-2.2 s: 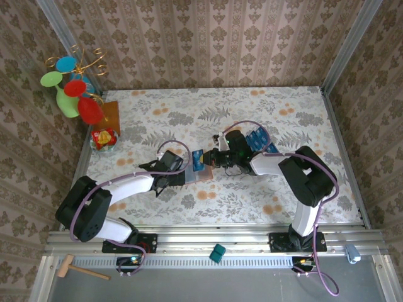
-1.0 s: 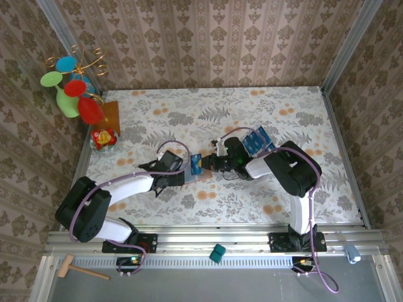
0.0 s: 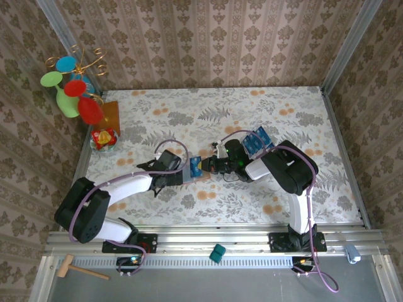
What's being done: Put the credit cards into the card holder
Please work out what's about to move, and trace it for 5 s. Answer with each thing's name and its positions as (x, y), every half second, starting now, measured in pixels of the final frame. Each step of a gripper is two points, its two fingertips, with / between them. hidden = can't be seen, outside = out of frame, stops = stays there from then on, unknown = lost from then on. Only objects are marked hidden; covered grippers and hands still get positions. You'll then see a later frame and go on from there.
robot's left gripper: (154, 177)/(176, 176) (152, 172)/(174, 171) (152, 169)/(174, 168) (156, 175)/(178, 174) (153, 179)/(175, 178) stops

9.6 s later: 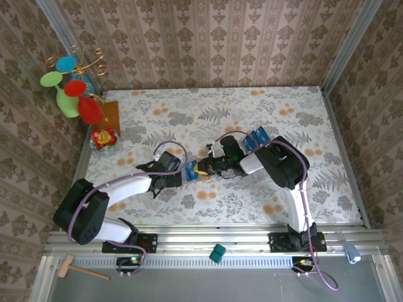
robot's right gripper: (195, 170)/(195, 170) (190, 166)/(196, 169) (189, 163)/(200, 168) (193, 163)/(206, 167) (207, 162)/(209, 162) (208, 167)/(209, 167) (205, 168)/(206, 167) (201, 168)/(202, 168) (198, 169)/(199, 169) (195, 170)/(195, 170) (192, 170)/(193, 170)

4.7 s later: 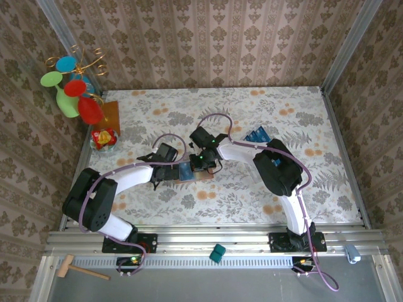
robot's left gripper: (151, 173)/(172, 172) (151, 172)/(172, 172) (147, 168)/(169, 166) (147, 172)/(169, 170) (150, 173)/(172, 172) (151, 173)/(172, 172) (151, 173)/(172, 172) (151, 173)/(172, 172) (151, 173)/(172, 172) (150, 171)/(172, 169) (160, 169)/(181, 166)
robot's right gripper: (193, 170)/(194, 170) (193, 169)/(194, 169) (195, 165)/(196, 165) (194, 169)/(194, 169) (194, 173)/(195, 173) (191, 174)/(192, 174) (195, 171)/(196, 171) (195, 172)/(196, 172) (192, 172)/(193, 172) (192, 164)/(202, 163) (211, 162)/(225, 161)

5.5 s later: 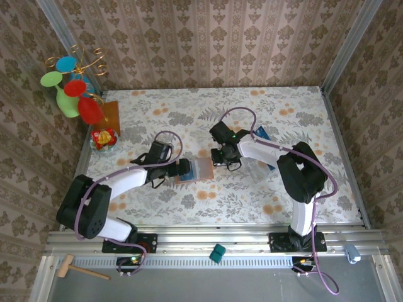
robot's left gripper: (167, 170)/(186, 166) (170, 169)/(189, 166) (176, 166)/(195, 164) (182, 162)/(200, 159) (194, 165)/(212, 164) (196, 163)/(214, 161) (198, 167)/(216, 166) (198, 168)/(218, 167) (188, 156)/(208, 154) (163, 151)/(182, 145) (157, 159)/(176, 153)
robot's right gripper: (217, 162)/(220, 162) (218, 167)/(218, 167) (217, 168)/(218, 168) (216, 168)/(216, 168) (216, 167)/(219, 167) (217, 158)/(226, 158) (233, 145)/(244, 149) (237, 146)/(248, 151) (230, 153)/(235, 155) (195, 168)/(196, 168) (200, 173)/(200, 173)

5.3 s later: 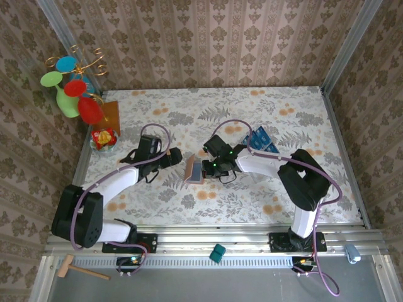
robot's left gripper: (159, 161)/(178, 155) (172, 170)/(192, 169) (173, 174)/(194, 174) (173, 177)/(194, 176) (167, 170)/(188, 169) (165, 158)/(186, 157) (170, 159)/(190, 159) (168, 163)/(188, 164) stops
robot's right gripper: (204, 175)/(205, 175) (207, 172)/(207, 172) (208, 167)/(208, 167) (200, 163)/(201, 163) (200, 164)/(201, 164) (200, 166)/(200, 166) (199, 165)/(200, 165) (199, 165)/(200, 165) (201, 157)/(202, 157) (208, 162)/(216, 161) (207, 167)/(215, 167)

